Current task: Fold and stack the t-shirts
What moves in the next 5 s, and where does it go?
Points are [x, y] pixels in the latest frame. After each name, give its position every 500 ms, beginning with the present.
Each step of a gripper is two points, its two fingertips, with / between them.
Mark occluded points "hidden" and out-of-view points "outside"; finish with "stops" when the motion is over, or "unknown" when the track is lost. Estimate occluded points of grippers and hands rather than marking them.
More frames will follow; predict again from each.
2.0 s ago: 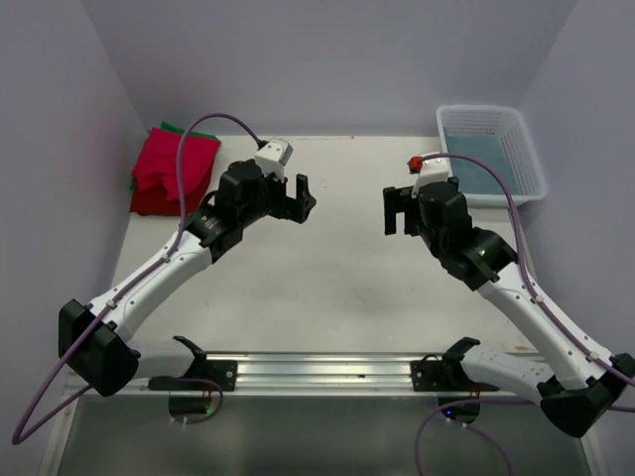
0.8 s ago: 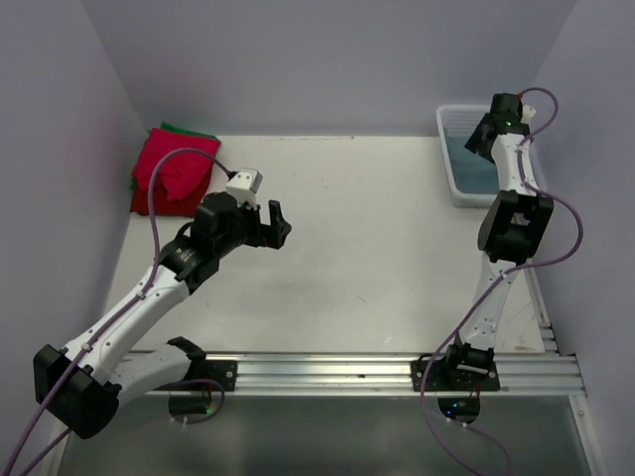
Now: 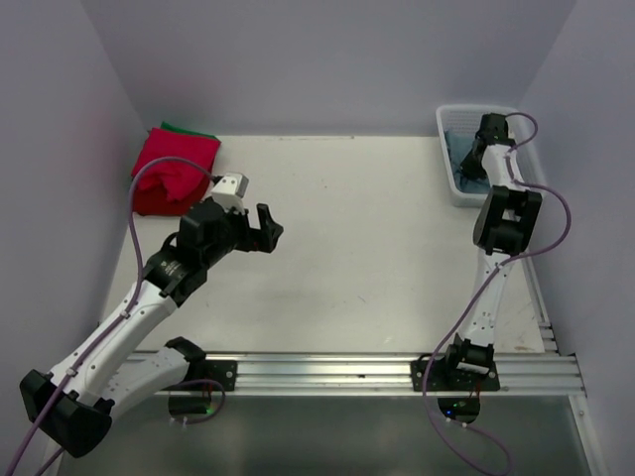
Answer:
blue-grey t-shirt: [477, 165] [472, 172] [419, 168] [333, 238] [347, 265] [363, 259] [363, 259] [363, 259] [364, 259] [358, 259] [325, 257]
white plastic basket: [490, 156] [486, 172] stops
robot's left gripper: [248, 221]/[281, 227] [247, 225]/[280, 230] [247, 227]/[280, 233] [230, 226]/[264, 229] [227, 227]/[261, 229] [265, 275]/[291, 278] [268, 296]/[295, 297] [290, 282]/[315, 277] [309, 273]/[324, 269] [301, 272]/[301, 272] [268, 229]/[268, 229]
robot's right gripper: [467, 177]/[467, 177] [477, 142]/[477, 142] [419, 135]/[419, 135] [333, 213]/[333, 213] [360, 215]/[360, 215] [372, 220]/[372, 220] [374, 215]/[374, 215] [375, 213]/[375, 213] [380, 214]/[380, 214] [381, 217]/[381, 217] [386, 226]/[386, 226]

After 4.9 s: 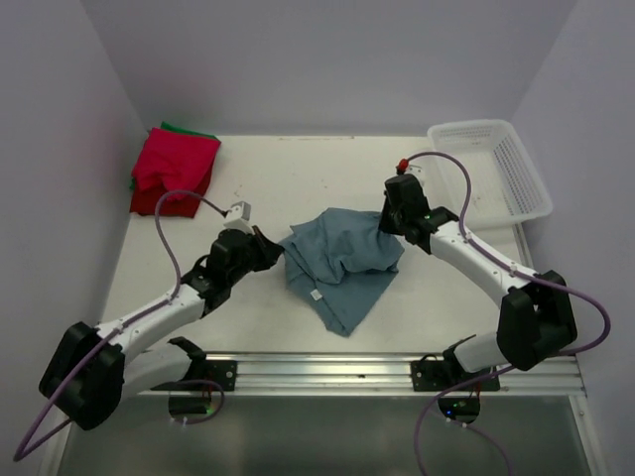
blue-grey t-shirt: [341, 261] [280, 244] [273, 246] [260, 250] [277, 248] [315, 234] [334, 246] [341, 282] [342, 291] [337, 276] [332, 273]
robot's left gripper: [281, 247]/[281, 247] [247, 195]/[247, 195] [251, 194]/[252, 194] [247, 189]/[247, 189] [237, 188]/[237, 188] [226, 180]/[226, 180] [190, 165]/[190, 165] [197, 182]/[197, 182] [265, 216]/[265, 216] [355, 304]/[355, 304] [362, 288]/[380, 301]
robot's right gripper: [384, 221]/[384, 221] [367, 235]/[390, 237] [310, 238]/[323, 238] [288, 258]/[288, 258] [325, 252]/[325, 252] [412, 196]/[412, 196] [404, 207]/[404, 207] [374, 210]/[374, 210] [346, 235]/[346, 235] [319, 217]/[319, 217] [318, 220]/[318, 220]

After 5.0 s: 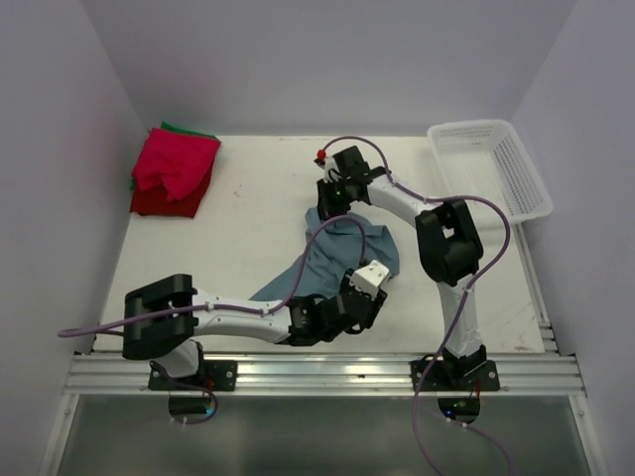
blue-grey t-shirt: [332, 273] [333, 274] [335, 274] [328, 273] [319, 284] [311, 285] [301, 278] [301, 279] [309, 278] stops
robot's left gripper: [364, 290]/[380, 302] [364, 267]/[390, 287] [361, 272]/[378, 289] [346, 269]/[347, 269] [259, 265]/[260, 265] [246, 250]/[247, 250] [221, 220]/[222, 220] [175, 231]/[193, 214] [224, 217]/[252, 210] [253, 252]/[278, 251] [253, 254]/[275, 252]
robot's right gripper: [317, 219]/[317, 219] [321, 224]/[321, 224] [324, 227]/[324, 227] [328, 230]/[328, 230] [326, 239]/[326, 239] [346, 248]/[346, 248] [338, 240]/[338, 240] [355, 247]/[356, 247] [342, 249]/[367, 244] [348, 222]/[380, 217] [355, 228]/[385, 224]

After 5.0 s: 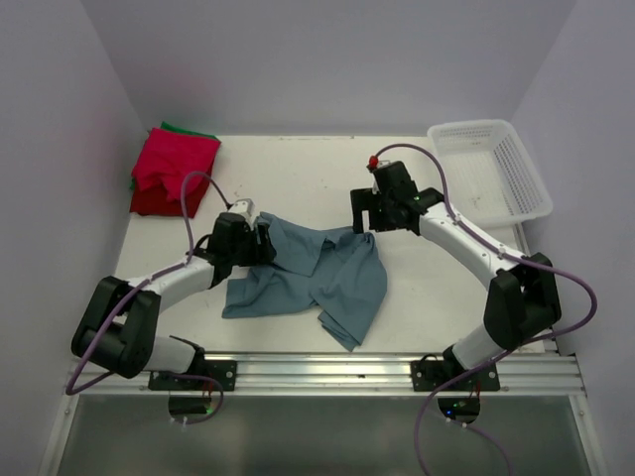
blue-grey t-shirt: [311, 277] [311, 277] [308, 273] [303, 266] [304, 270] [305, 273] [306, 275] [306, 276] [304, 275] stops
robot's left gripper: [253, 253]/[275, 252] [270, 246]/[274, 246] [266, 198]/[266, 198] [265, 181]/[266, 181] [261, 180]/[262, 180] [252, 178]/[252, 178] [251, 179]/[251, 179] [249, 179]/[249, 179] [241, 178]/[241, 178] [240, 180]/[240, 180] [239, 186]/[239, 186]
robot's right gripper: [355, 228]/[385, 224] [361, 230]/[387, 226] [365, 243]/[389, 239] [339, 296]/[359, 290] [310, 272]/[331, 266] [340, 306]/[360, 300] [374, 323]/[376, 323] [397, 331]/[397, 331] [387, 313]/[390, 313] [355, 353]/[361, 350] [383, 305]/[383, 305]

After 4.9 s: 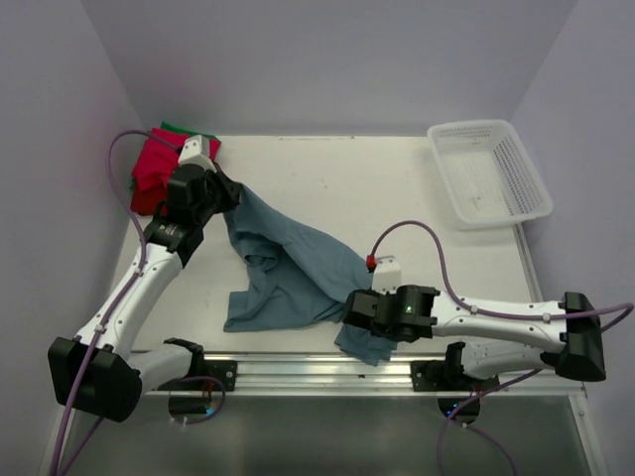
blue-grey t-shirt: [300, 274] [311, 268] [307, 257] [305, 253] [305, 253] [305, 254] [305, 254] [304, 254] [303, 254] [302, 251] [298, 248]
robot's left gripper: [239, 186]/[239, 186] [226, 184]/[227, 184] [221, 190]/[221, 190] [221, 191]/[221, 191] [223, 195]/[223, 195] [223, 195]/[224, 195] [224, 195]/[224, 195] [222, 195]/[225, 194] [217, 195]/[217, 195] [227, 184]/[227, 184] [241, 156]/[247, 149]
robot's right gripper: [380, 319]/[380, 319] [412, 243]/[412, 243] [393, 229]/[393, 229] [399, 196]/[423, 199] [384, 187]/[403, 190] [387, 192]/[401, 194] [393, 194]/[399, 194] [398, 197]/[398, 197] stops

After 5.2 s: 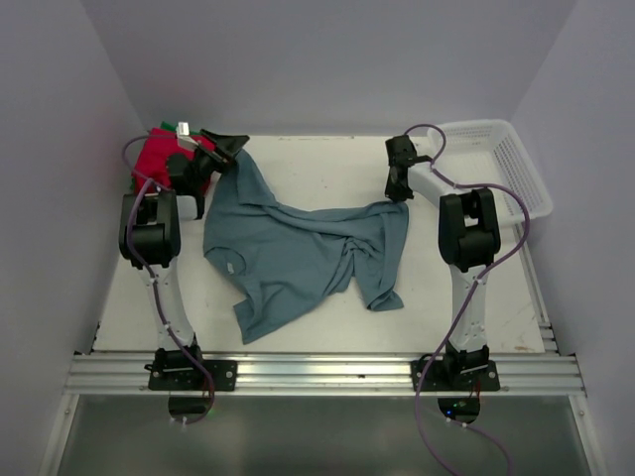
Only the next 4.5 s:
robot's left gripper: [243, 150]/[248, 137] [244, 119]/[234, 102] [207, 86]/[210, 70] [240, 153]/[262, 141] [237, 172]/[257, 157] [246, 172]/[262, 155] [252, 170]/[265, 152] [258, 166]/[268, 148] [262, 159]/[262, 159] [242, 146]/[242, 146]

